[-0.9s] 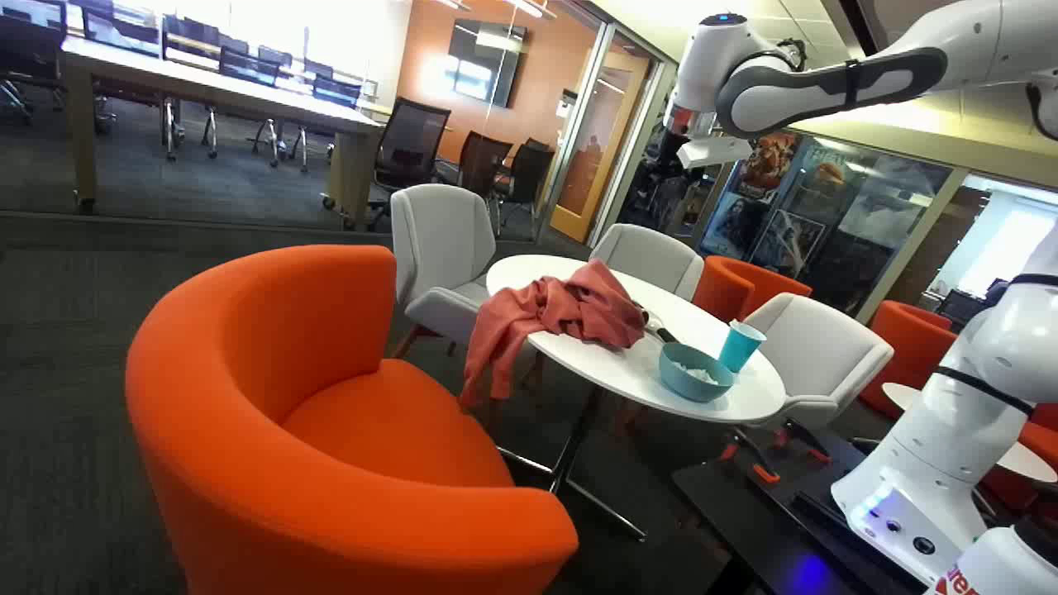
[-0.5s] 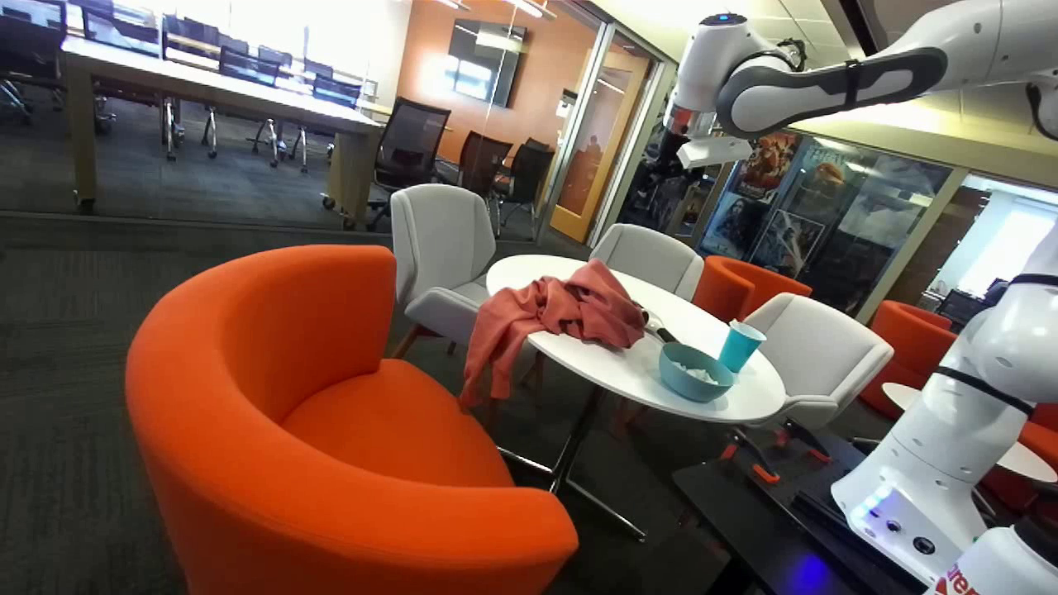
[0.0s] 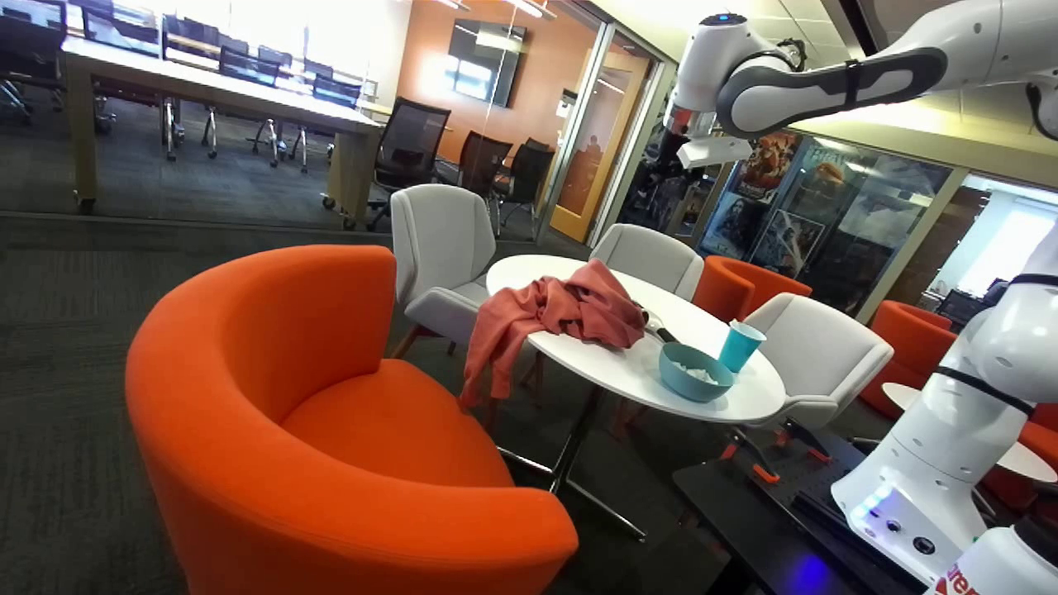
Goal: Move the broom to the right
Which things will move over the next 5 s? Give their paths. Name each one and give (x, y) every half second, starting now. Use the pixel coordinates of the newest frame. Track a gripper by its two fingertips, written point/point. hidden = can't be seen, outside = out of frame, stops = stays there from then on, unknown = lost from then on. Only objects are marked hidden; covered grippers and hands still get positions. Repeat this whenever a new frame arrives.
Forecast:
gripper: (676, 197)/(643, 203) (676, 197)/(643, 203) (676, 197)/(643, 203) (688, 204)/(655, 207) (692, 234)/(664, 226) (716, 266)/(690, 257) (729, 283)/(702, 282) (730, 289)/(705, 290) (709, 311)/(691, 312) (705, 311)/(685, 312) (687, 319)/(664, 319)

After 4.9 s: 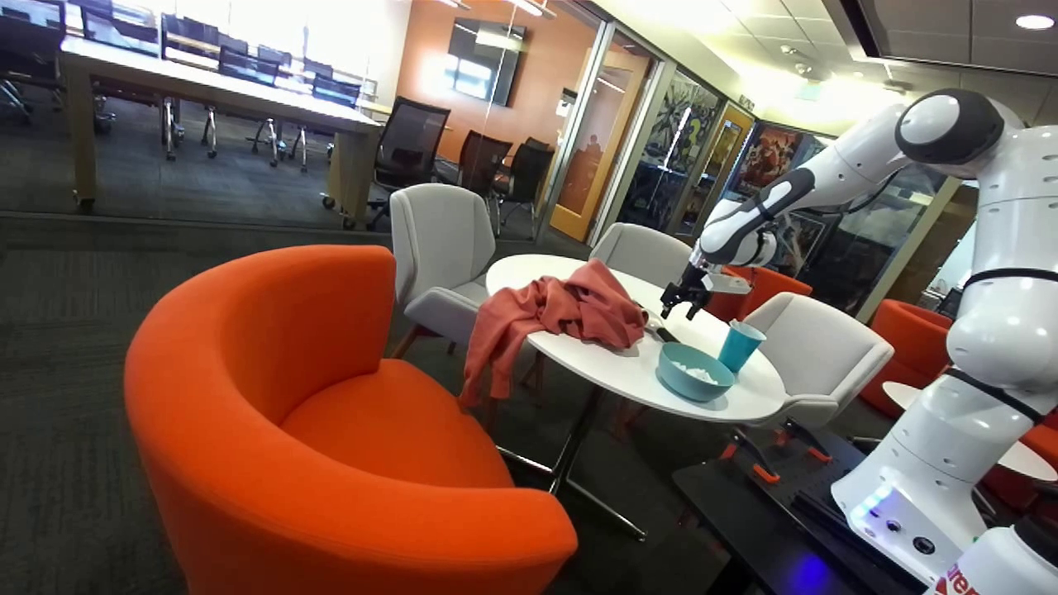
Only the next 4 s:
small black and white hand broom: (653, 324) (653, 324) (653, 324) (653, 324) (654, 324) (658, 307) (669, 299) (693, 310) (702, 324)
gripper: (688, 318)/(665, 317) (686, 328)/(662, 327) (681, 330)/(659, 330) (672, 334)/(658, 335) (668, 335)/(659, 335) (673, 313)/(664, 311) (692, 301)/(681, 297) (709, 311)/(698, 306) (711, 327)/(700, 321)

